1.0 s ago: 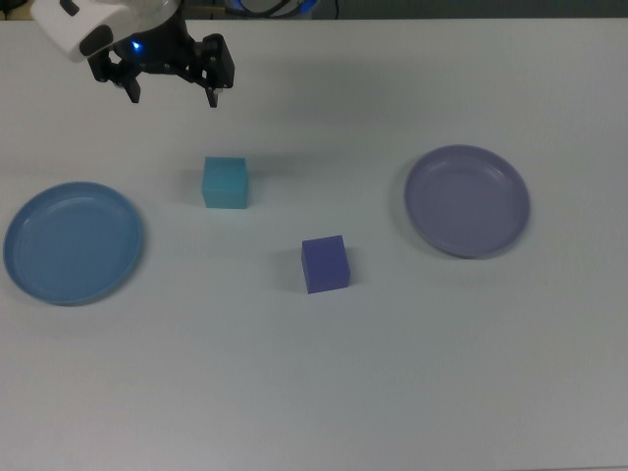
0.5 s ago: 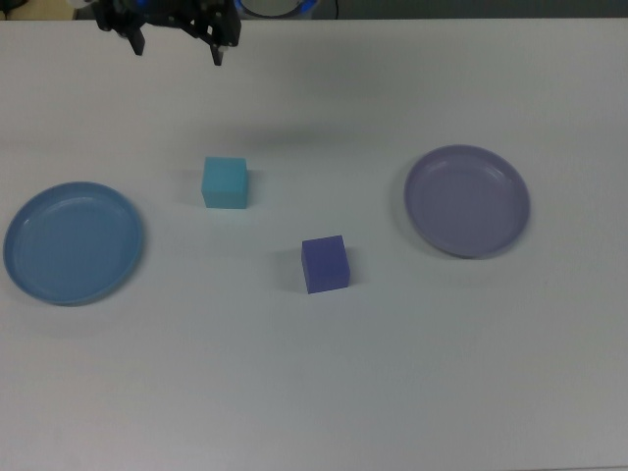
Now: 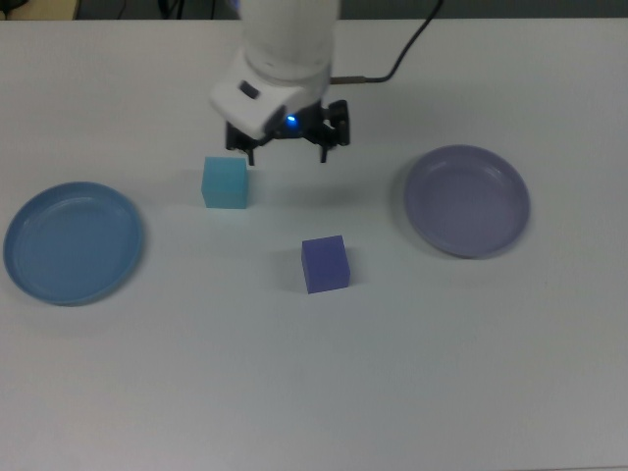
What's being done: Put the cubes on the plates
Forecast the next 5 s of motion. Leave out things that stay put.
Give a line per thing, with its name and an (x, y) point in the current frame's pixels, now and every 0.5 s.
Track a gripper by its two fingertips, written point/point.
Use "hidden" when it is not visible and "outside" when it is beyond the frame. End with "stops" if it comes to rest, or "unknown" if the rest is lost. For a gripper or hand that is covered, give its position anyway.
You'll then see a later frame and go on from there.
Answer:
purple cube: (325, 264) (325, 264) (325, 264) (329, 270) (402, 224) (462, 183) (454, 191) stops
gripper: (253, 160)/(318, 157) (292, 230)/(349, 226) (292, 260)/(347, 257) (306, 267)/(344, 265) (382, 215)/(419, 208) (451, 175)/(483, 165) (429, 181)/(474, 167) (376, 114)/(437, 111) (265, 136)/(324, 143) (204, 157)/(260, 159) (193, 161)/(249, 163)

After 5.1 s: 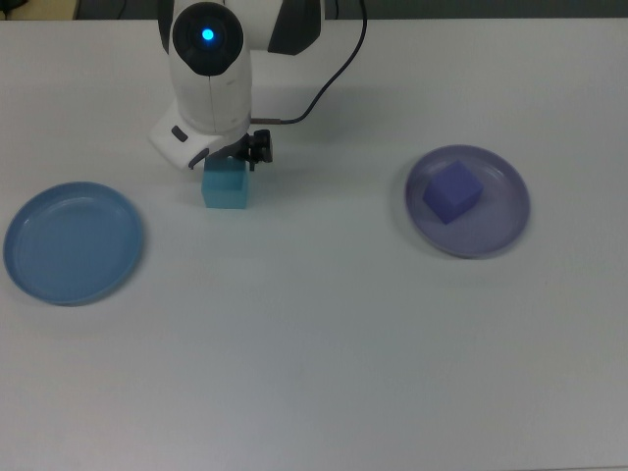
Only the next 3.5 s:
light blue cube: (225, 183) (224, 185) (110, 171) (51, 185) (71, 212) (84, 221) stops
gripper: (194, 164)/(249, 166) (207, 182)/(244, 183) (75, 145)/(120, 152) (40, 187)/(77, 199) (61, 203)/(99, 218) (33, 191)/(85, 216) (102, 145)/(164, 166) (200, 72)/(273, 90)

